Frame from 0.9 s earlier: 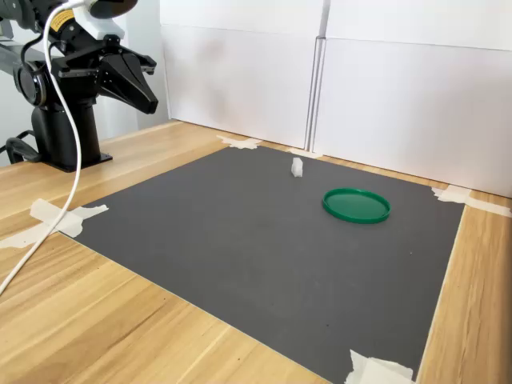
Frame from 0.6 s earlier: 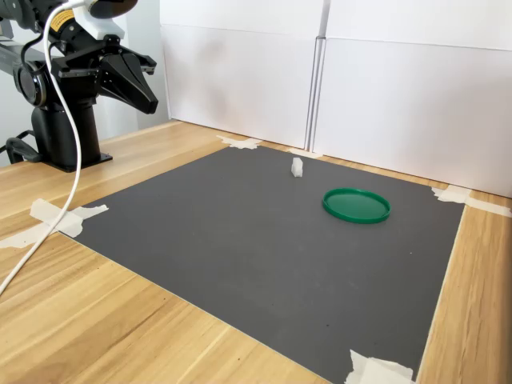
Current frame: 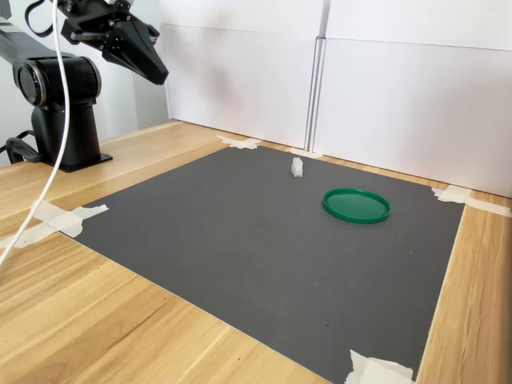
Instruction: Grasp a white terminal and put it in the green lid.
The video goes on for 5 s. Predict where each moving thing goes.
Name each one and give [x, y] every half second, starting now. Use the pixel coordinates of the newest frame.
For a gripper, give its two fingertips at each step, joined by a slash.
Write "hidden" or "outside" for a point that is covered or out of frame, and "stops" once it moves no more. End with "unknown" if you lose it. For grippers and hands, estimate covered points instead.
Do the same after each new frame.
robot gripper: [162, 81]/[166, 78] [217, 52]/[218, 49] [264, 35]/[260, 33] [290, 54]/[277, 51] [299, 87]/[282, 81] [302, 125]/[286, 116] [302, 148]/[287, 136] [305, 155]/[290, 142] [312, 143]/[293, 133] [306, 154]/[288, 141] [305, 167]/[288, 154]

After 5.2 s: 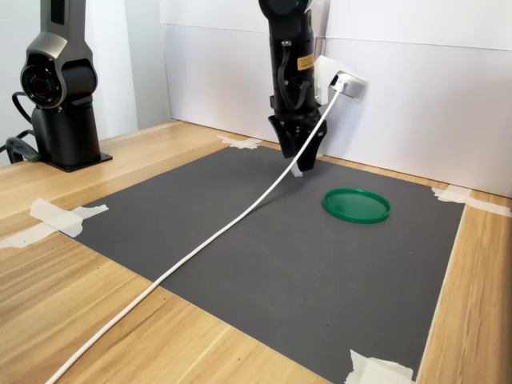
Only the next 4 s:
white terminal block: [297, 167] [307, 157] [316, 148] [341, 165] [348, 192] stops
robot gripper: [306, 170]/[290, 157] [317, 160]/[302, 150] [328, 151]/[314, 143] [353, 171]/[338, 163] [356, 201]/[341, 191] [374, 173]/[354, 163] [314, 121]/[299, 113] [233, 65]/[228, 60] [168, 20]/[170, 18]

